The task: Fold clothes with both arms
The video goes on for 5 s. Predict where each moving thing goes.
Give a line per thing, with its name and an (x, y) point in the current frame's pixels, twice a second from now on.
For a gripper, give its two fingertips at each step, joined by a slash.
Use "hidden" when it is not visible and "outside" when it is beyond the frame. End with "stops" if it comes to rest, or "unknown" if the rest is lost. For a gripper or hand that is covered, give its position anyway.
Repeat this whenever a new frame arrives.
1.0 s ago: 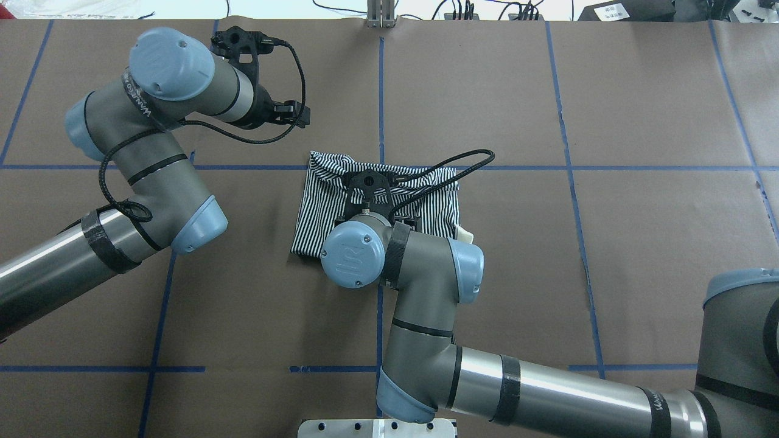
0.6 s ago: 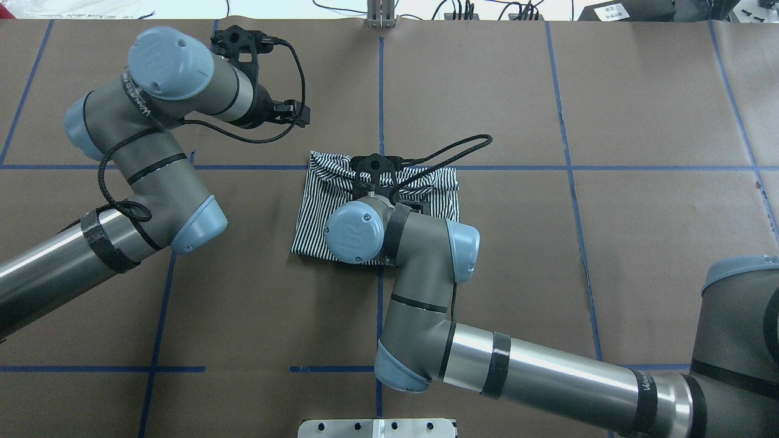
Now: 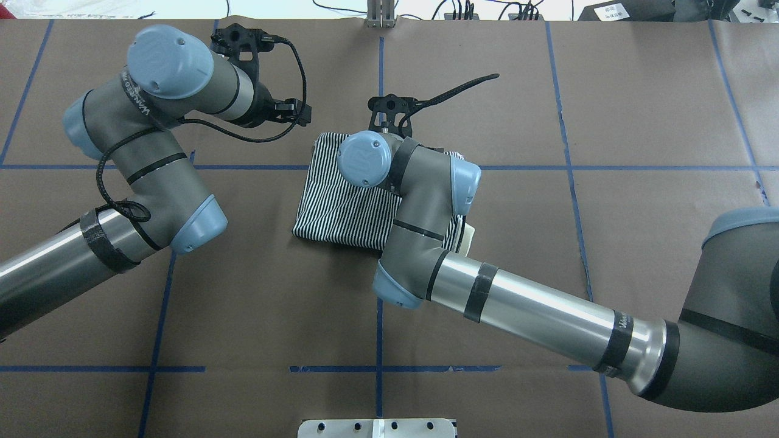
robot's left gripper: (260, 119)/(304, 121) (260, 122)/(304, 124) (267, 121)/(310, 125) (265, 121)/(308, 127) (265, 123)/(308, 129) (264, 124)/(307, 130) (263, 124)/(306, 131) (263, 125)/(305, 131) (263, 125)/(305, 131) (262, 126)/(304, 132) (236, 128)/(279, 138)
robot's right gripper: (392, 151)/(432, 152) (401, 97)/(443, 100) (409, 80)/(454, 84) (405, 131)/(452, 138) (406, 188)/(452, 195) (415, 208)/(461, 214) (416, 224)/(461, 229) (417, 234)/(462, 238) (415, 234)/(460, 238) (432, 191)/(481, 193) (516, 136)/(566, 129)

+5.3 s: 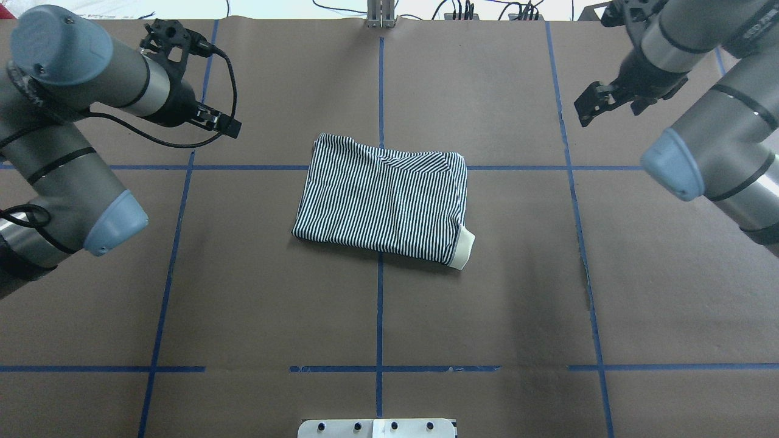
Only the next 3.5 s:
robot's left gripper: (194, 115)/(236, 132) (70, 99)/(113, 121) outside outside outside outside stops
robot's right gripper: (586, 122)/(634, 111) (732, 146)/outside outside outside stops

